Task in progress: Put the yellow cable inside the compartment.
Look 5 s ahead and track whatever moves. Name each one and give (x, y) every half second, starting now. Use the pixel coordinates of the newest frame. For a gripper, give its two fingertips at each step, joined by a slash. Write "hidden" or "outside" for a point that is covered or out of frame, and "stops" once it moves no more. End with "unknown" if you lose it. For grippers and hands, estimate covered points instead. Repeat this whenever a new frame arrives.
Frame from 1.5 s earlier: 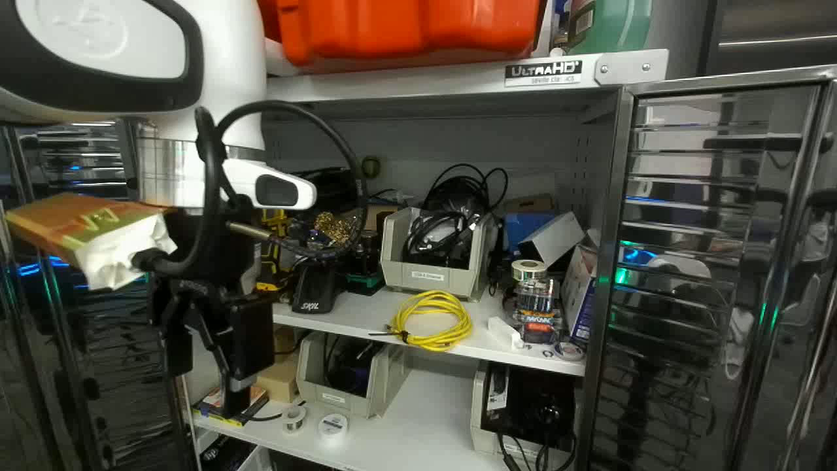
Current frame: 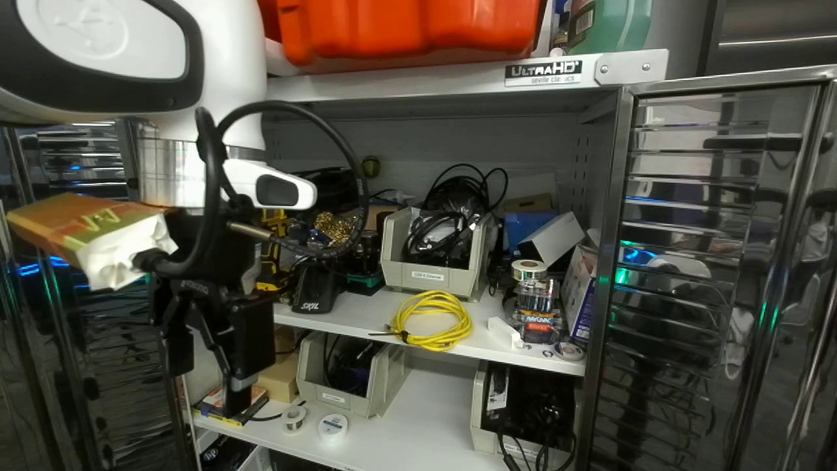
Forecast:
coiled yellow cable: (432, 321) (432, 321) (432, 321) (432, 321) (432, 321) (432, 321) (431, 321) (426, 324) (419, 327) (412, 332) (396, 345)
gripper: (239, 408)/(186, 374) (290, 400)/(235, 372) (366, 405)/(314, 377) (426, 372)/(380, 338) (453, 353)/(413, 317) (474, 350)/(437, 316) (476, 351)/(441, 321) (461, 355)/(440, 337) (449, 350)/(441, 344) (445, 353)/(438, 347) (430, 384)/(422, 378)

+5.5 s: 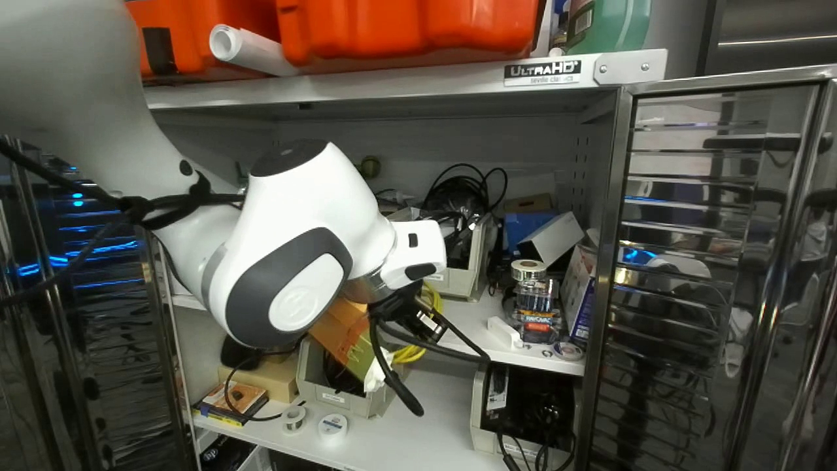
coiled yellow cable: (403, 322) (411, 270) (431, 227) (437, 214) (435, 221) (432, 227) (430, 233) stops
gripper: (432, 343)/(424, 338) (439, 289)/(431, 285) (466, 239)/(457, 236) (477, 223)/(469, 220) (467, 223)/(460, 221) (472, 226)/(465, 225) (466, 233)/(451, 228) (464, 238)/(430, 228) (460, 271)/(422, 259) (436, 308)/(395, 296) (382, 380)/(333, 364)

